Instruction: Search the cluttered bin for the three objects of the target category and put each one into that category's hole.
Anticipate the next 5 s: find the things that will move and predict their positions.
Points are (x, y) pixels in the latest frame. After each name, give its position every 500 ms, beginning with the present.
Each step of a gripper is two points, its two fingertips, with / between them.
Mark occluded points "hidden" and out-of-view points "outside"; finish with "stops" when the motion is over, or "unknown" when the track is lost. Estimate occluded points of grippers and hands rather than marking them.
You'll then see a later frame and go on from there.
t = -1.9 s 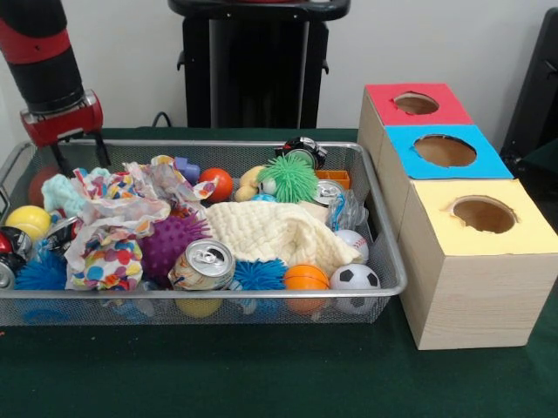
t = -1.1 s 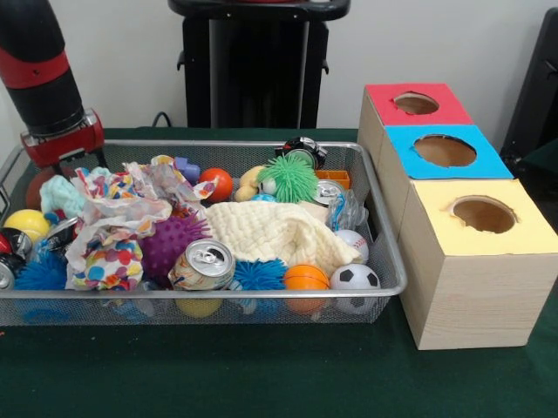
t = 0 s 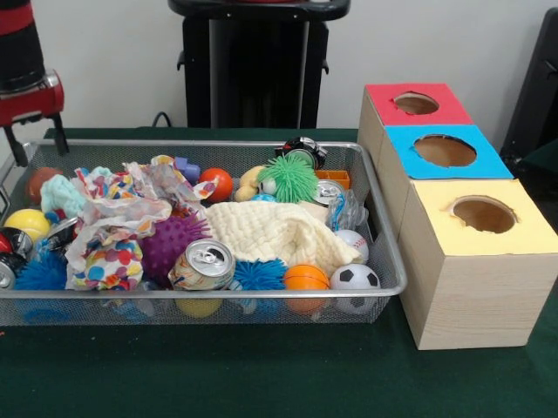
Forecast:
gripper: (55, 159)/(25, 168) (24, 174)/outside (24, 181)/outside (46, 155)/(15, 163) (64, 160)/(35, 169) (75, 173)/(47, 183) (71, 177)/(43, 187) (68, 180)/(39, 190) (29, 198)/(25, 200) (13, 209)/(13, 209) (14, 209)/(13, 209)

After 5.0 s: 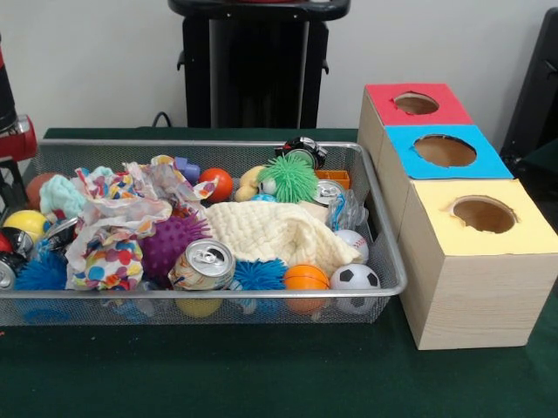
brown toy football: (44, 191) (44, 191) (44, 192) (43, 192) (43, 192) (42, 195) (41, 198) (37, 206) (35, 209) (37, 201) (41, 197)
yellow tennis ball: (24, 231) (24, 231) (24, 231) (24, 231) (24, 231) (24, 231) (24, 231) (20, 237) stops
gripper: (13, 209)/(13, 209) (41, 205)/(10, 215) (39, 202)/(8, 212) (42, 183)/(12, 192) (54, 167)/(26, 177) (74, 185)/(48, 195) (68, 189)/(41, 199) (52, 206)/(44, 208) (44, 209)/(44, 209) (39, 199)/(39, 199) (9, 159)/(9, 159)

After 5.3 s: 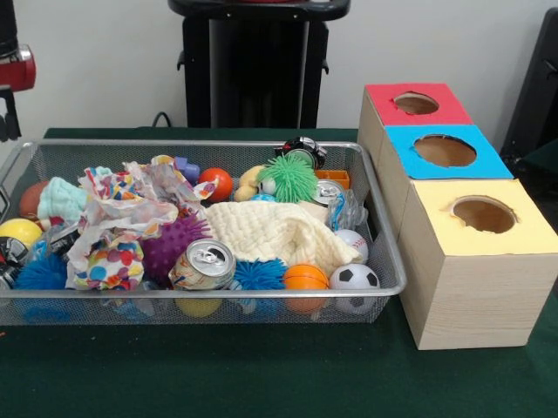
mint green cloth: (67, 197) (67, 197) (67, 197) (67, 197) (67, 198) (64, 204) stops
gripper: (2, 145)/(2, 145) (21, 150)/(21, 150) (61, 168)/(53, 171) (80, 169)/(51, 180) (83, 178)/(55, 189) (79, 200)/(50, 212) (69, 217)/(38, 229) (71, 227)/(44, 239) (56, 236)/(56, 236) (54, 235)/(54, 235) (77, 225)/(48, 237)

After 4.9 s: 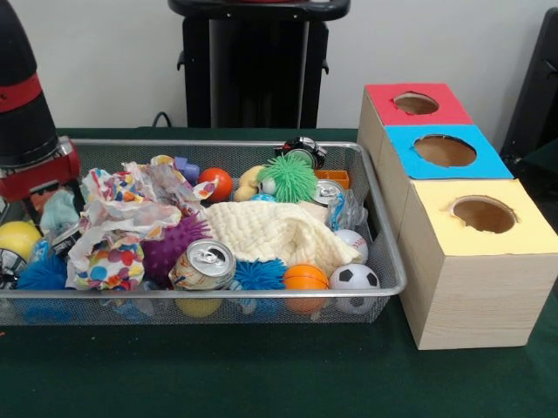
gripper: (76, 225)/(47, 237) (72, 222)/(42, 234) (55, 206)/(25, 217) (13, 180)/outside (6, 175)/outside (12, 159)/outside (26, 153)/outside (34, 158)/(4, 167) stops

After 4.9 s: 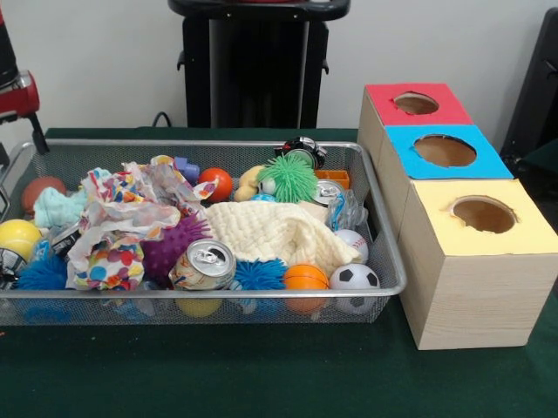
brown toy football: (43, 194) (43, 194) (43, 194) (43, 195) (41, 197) (31, 196) (31, 185) (43, 195) stops
gripper: (35, 158)/(6, 166) (54, 144)/(26, 153) (70, 154)/(43, 164) (105, 183)/(80, 195) (100, 191)/(74, 202) (91, 187)/(64, 199) (71, 163)/(43, 173) (52, 157)/(22, 167) (54, 171)/(25, 181) (72, 185)/(45, 195) (62, 207)/(33, 218)

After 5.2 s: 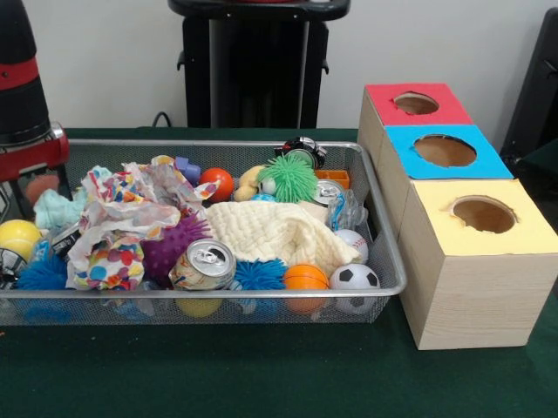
brown toy football: (42, 194) (42, 194) (44, 194) (44, 194) (44, 194) (44, 194) (48, 196) (53, 197) stops
gripper: (59, 211)/(30, 222) (55, 209)/(26, 219) (36, 195)/(5, 205) (36, 192)/(6, 201) (47, 183)/(18, 193) (56, 173)/(29, 182) (77, 184)/(51, 195) (84, 194)/(59, 205) (79, 197)/(63, 204) (72, 203)/(72, 203) (72, 203)/(72, 203)

